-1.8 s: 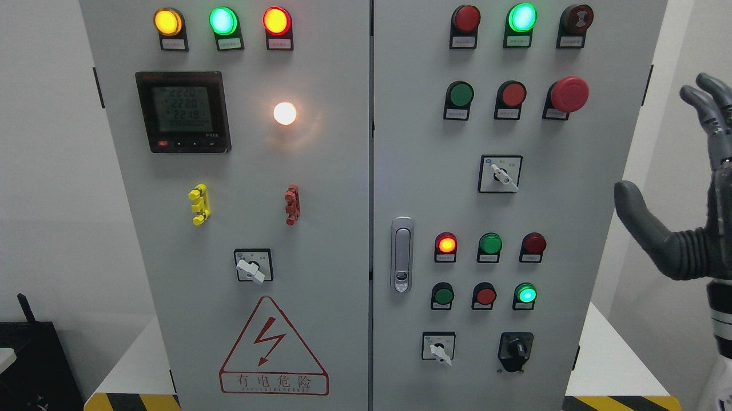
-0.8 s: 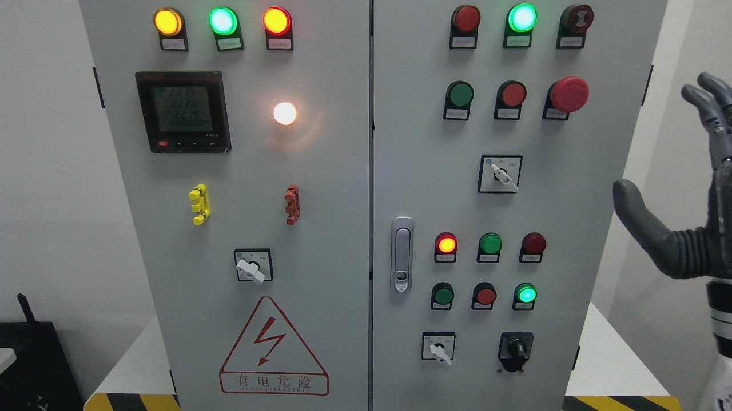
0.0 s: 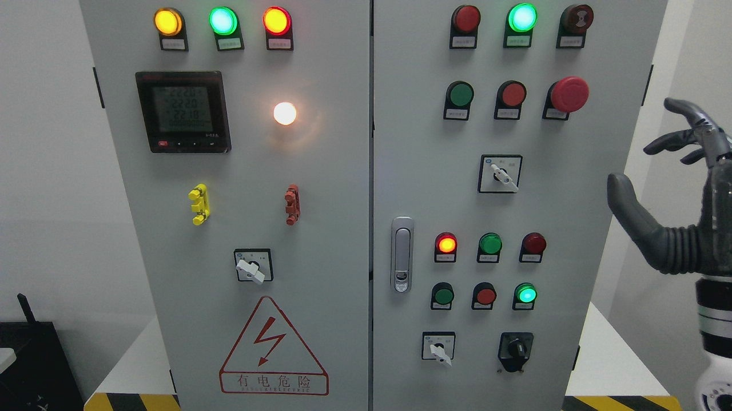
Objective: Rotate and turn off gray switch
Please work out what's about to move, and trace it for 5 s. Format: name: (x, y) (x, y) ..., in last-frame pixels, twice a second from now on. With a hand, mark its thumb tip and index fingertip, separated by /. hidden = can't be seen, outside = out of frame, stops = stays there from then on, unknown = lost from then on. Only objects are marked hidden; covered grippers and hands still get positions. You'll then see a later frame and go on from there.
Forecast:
dark gray robot hand: (614, 176)/(645, 151) (589, 181)/(617, 160) (564, 186)/(590, 171) (539, 190)/(567, 183) (518, 191)/(548, 183) (507, 182)/(537, 181) (499, 175)/(527, 178) (496, 175)/(525, 177) (492, 176)/(522, 176) (487, 179)/(517, 178) (484, 179)/(514, 179)

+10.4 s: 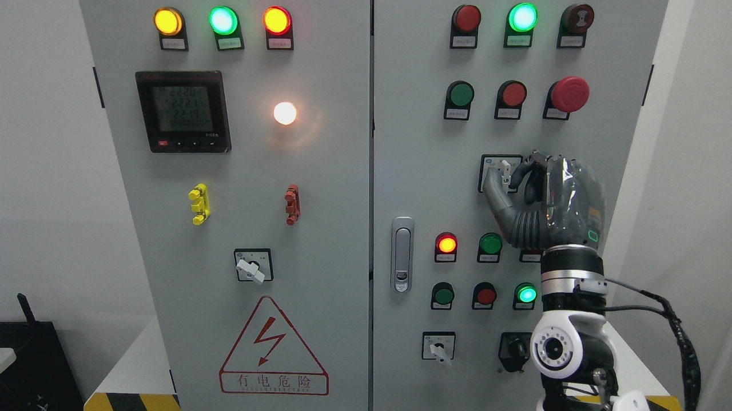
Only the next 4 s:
dark gray robot hand: (491, 170)/(511, 187) (492, 167)/(510, 187) (490, 167)/(511, 186) (491, 168)/(514, 184) (495, 169)/(519, 185) (500, 170)/(525, 187) (501, 194)/(524, 191) (500, 225)/(520, 197) (506, 257)/(527, 194)

